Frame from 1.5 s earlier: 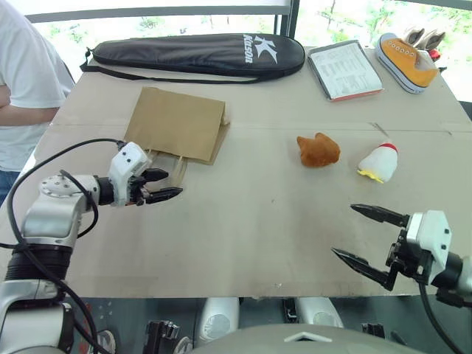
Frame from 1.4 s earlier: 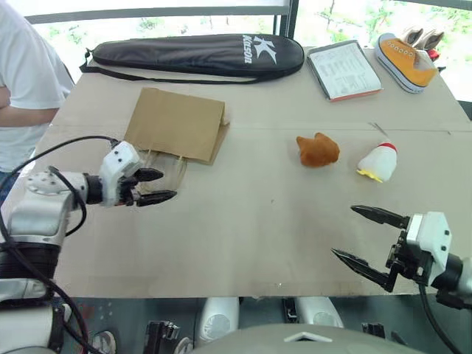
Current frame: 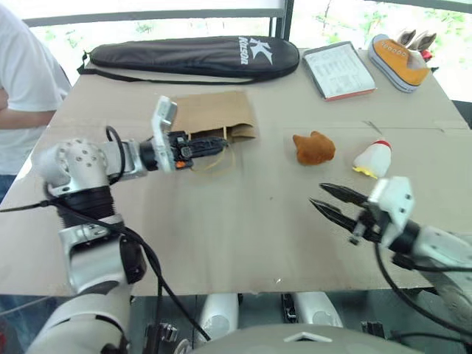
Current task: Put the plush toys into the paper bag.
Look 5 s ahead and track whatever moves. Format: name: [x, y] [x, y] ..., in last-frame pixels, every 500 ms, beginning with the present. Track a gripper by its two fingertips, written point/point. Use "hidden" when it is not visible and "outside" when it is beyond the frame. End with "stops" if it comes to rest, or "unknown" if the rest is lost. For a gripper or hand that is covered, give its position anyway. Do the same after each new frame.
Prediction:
brown paper bag: [212, 121] [245, 122] [257, 120] [248, 109] [243, 103] [243, 117] [257, 125] [257, 127] [260, 126] [257, 127] [258, 135]
left gripper: [226, 142]/[224, 148] [264, 135]/[263, 139] [277, 128]/[276, 133] [260, 102]/[259, 107] [245, 86]/[244, 91] [253, 116]/[252, 121] [271, 145]/[277, 152] [251, 145]/[261, 165] [255, 143]/[246, 174] [263, 142]/[258, 167] [264, 128]/[265, 131]
right gripper: [319, 184]/[308, 199] [260, 160]/[258, 165] [254, 151]/[252, 155] [256, 173]/[254, 177] [258, 195]/[256, 199] [258, 189]/[256, 194] [274, 200]/[273, 205] [281, 202]/[279, 207] [288, 203]/[285, 207] [288, 205]/[286, 210] [284, 178]/[281, 183]

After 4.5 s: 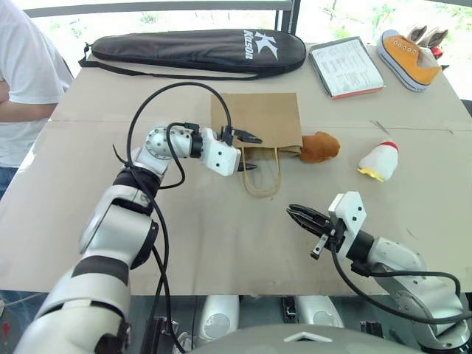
brown paper bag: [257, 127] [258, 135] [259, 147] [243, 149] [218, 148] [225, 143] [232, 138] [240, 134] [240, 134] [241, 135] [251, 139]
brown plush toy: [319, 148] [316, 148] [315, 148] [314, 147] [313, 147] [317, 147] [321, 147] [323, 138] [295, 138] [269, 139] [254, 147]
left gripper: [263, 142]/[258, 167] [264, 128]/[265, 131] [261, 129]/[263, 131] [231, 103]/[232, 106] [209, 99]/[210, 103] [214, 101]/[216, 105] [220, 103]/[222, 106] [228, 110]/[230, 113] [226, 106]/[228, 110] [225, 103]/[227, 107] [237, 107]/[239, 111]
right gripper: [288, 205]/[286, 210] [284, 178]/[281, 183] [267, 160]/[264, 165] [244, 170]/[241, 174] [219, 167]/[218, 173] [258, 159]/[255, 165] [298, 150]/[293, 158] [320, 135]/[312, 146] [295, 134]/[289, 148] [271, 133]/[266, 151] [253, 142]/[249, 159]

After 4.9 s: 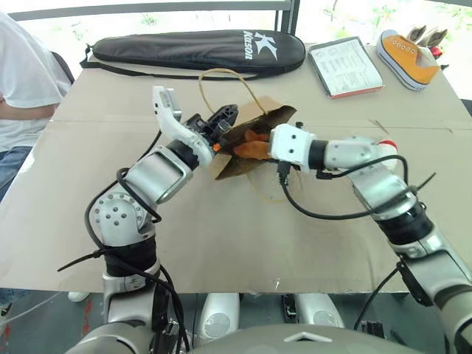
brown paper bag: [250, 139] [254, 140] [250, 133] [257, 133] [259, 133] [258, 135] [242, 136] [233, 130] [237, 130] [244, 129] [247, 134]
brown plush toy: [257, 147] [242, 148] [246, 138] [252, 139] [254, 139] [252, 142] [235, 146] [228, 139] [231, 139] [235, 137] hidden
white chicken plush toy: [380, 161] [384, 161] [384, 161] [382, 162] [342, 137] [267, 157] [248, 149] [249, 151] [257, 145] [266, 141] [269, 132]
left gripper: [236, 105]/[238, 108] [241, 116]/[243, 119] [229, 111]/[232, 114] [241, 110]/[243, 113] [240, 109]/[242, 113] [240, 105]/[241, 109] [247, 119]/[249, 122] [231, 123]/[233, 127] [225, 108]/[227, 112] [221, 92]/[223, 97] [220, 84]/[222, 89]
right gripper: [257, 140]/[252, 157] [237, 148]/[235, 167] [288, 108]/[271, 151] [362, 143]/[353, 165] [345, 133]/[337, 150] [276, 154]/[270, 173] [248, 144]/[244, 156] [251, 139]/[240, 174] [270, 152]/[258, 178] [285, 173]/[270, 185] [287, 144]/[281, 149]

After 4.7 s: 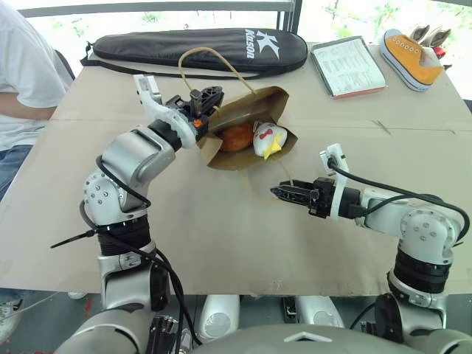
brown paper bag: [246, 129] [248, 137] [251, 143] [254, 143] [252, 139] [249, 139] [246, 139] [240, 137] [240, 136] [251, 142] [265, 153]
brown plush toy: [237, 137] hidden hidden hidden [244, 144] hidden hidden hidden hidden hidden hidden
white chicken plush toy: [269, 140] [269, 127] [271, 127] [276, 136] [275, 134] hidden hidden hidden hidden hidden [294, 148]
left gripper: [222, 88]/[224, 93] [219, 81]/[220, 86] [225, 82]/[227, 86] [225, 93]/[235, 100] [206, 105]/[224, 119] [208, 122]/[220, 139] [210, 139]/[215, 159] [206, 140]/[219, 161] [211, 143]/[219, 153] [218, 141]/[222, 151] [222, 133]/[228, 158]
right gripper: [279, 184]/[270, 190] [293, 118]/[288, 123] [298, 97]/[295, 101] [301, 127]/[296, 133] [303, 133]/[295, 143] [272, 142]/[266, 150] [240, 151]/[238, 156] [235, 149]/[232, 155] [242, 147]/[240, 152] [276, 151]/[268, 168] [323, 163]/[307, 198]

